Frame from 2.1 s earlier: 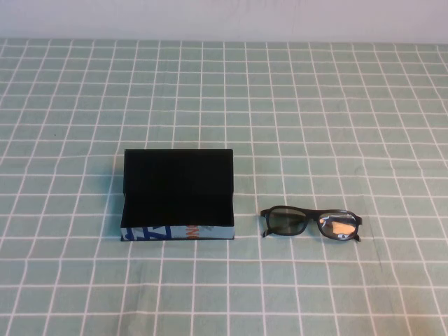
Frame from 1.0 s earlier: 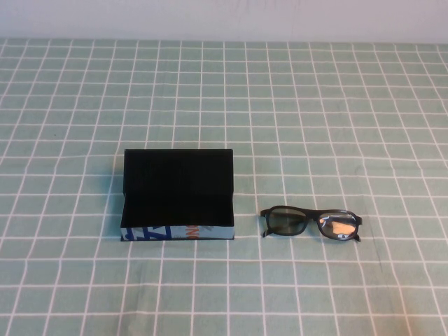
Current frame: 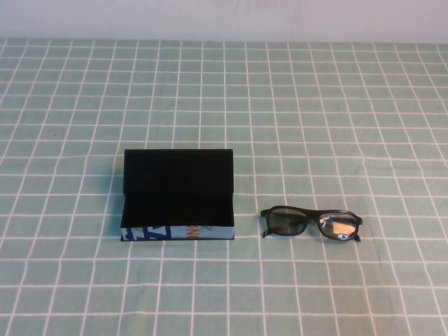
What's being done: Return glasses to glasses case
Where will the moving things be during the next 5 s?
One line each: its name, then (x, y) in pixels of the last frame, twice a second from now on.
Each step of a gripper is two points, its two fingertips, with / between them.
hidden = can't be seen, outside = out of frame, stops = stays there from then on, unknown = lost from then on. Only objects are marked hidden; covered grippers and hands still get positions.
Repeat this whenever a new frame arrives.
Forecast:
black-framed sunglasses: (311, 223) (311, 223) (311, 223) (311, 223) (311, 223) (311, 223) (311, 223) (312, 223) (308, 207) (268, 162) (200, 189)
robot's left gripper: outside outside outside outside (25, 161)/(25, 161) (72, 169)/(72, 169) (77, 171)/(77, 171) stops
robot's right gripper: outside outside outside (446, 81)/(446, 81) (355, 154)/(355, 154) (320, 173)/(321, 169) (307, 209)/(312, 193) (304, 221)/(309, 206) (309, 213)/(309, 212) (257, 142)/(257, 141) (182, 186)/(182, 185)

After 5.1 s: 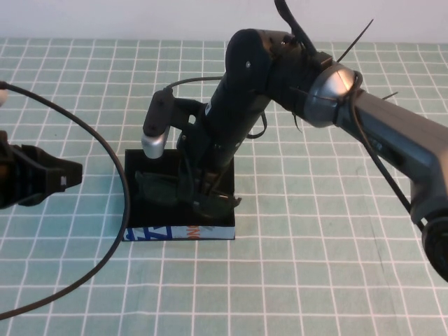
black-framed sunglasses: (186, 195) (183, 203) (181, 211) (180, 213) (180, 213) (180, 213) (180, 214) (179, 215) (179, 216) hidden hidden
black and blue glasses case: (178, 195) (178, 195) (178, 195) (178, 195) (178, 195) (178, 195) (178, 201) (178, 209) (177, 216) stops
robot's left gripper: (78, 174)/(78, 174) (79, 174)/(79, 174) (83, 182)/(83, 182) (115, 224)/(115, 224) (153, 247)/(153, 248) (167, 245)/(168, 245) (170, 245)/(170, 246) (168, 245)/(168, 245) (168, 245)/(168, 245) (171, 245)/(171, 245) (192, 226)/(192, 226)
robot's right gripper: (183, 192)/(183, 191) (182, 201)/(182, 200) (178, 197)/(180, 189) (217, 103)/(217, 103) (234, 124)/(234, 124) (228, 146)/(228, 146) (210, 148)/(210, 148) (182, 164)/(182, 164) (164, 181)/(164, 181) (176, 208)/(176, 208) (174, 176)/(174, 176)

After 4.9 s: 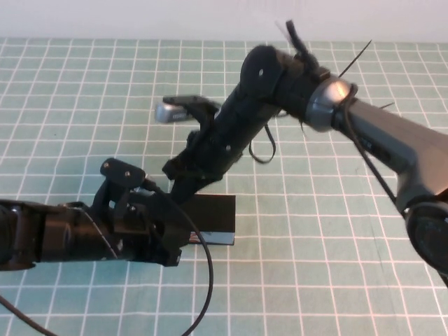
robot's left gripper: (187, 237)/(187, 237) (162, 257)/(162, 257) outside outside outside outside outside outside outside stops
robot's right gripper: (178, 196)/(178, 196) (170, 86)/(170, 86) (253, 36)/(253, 36) outside outside outside outside outside outside outside outside

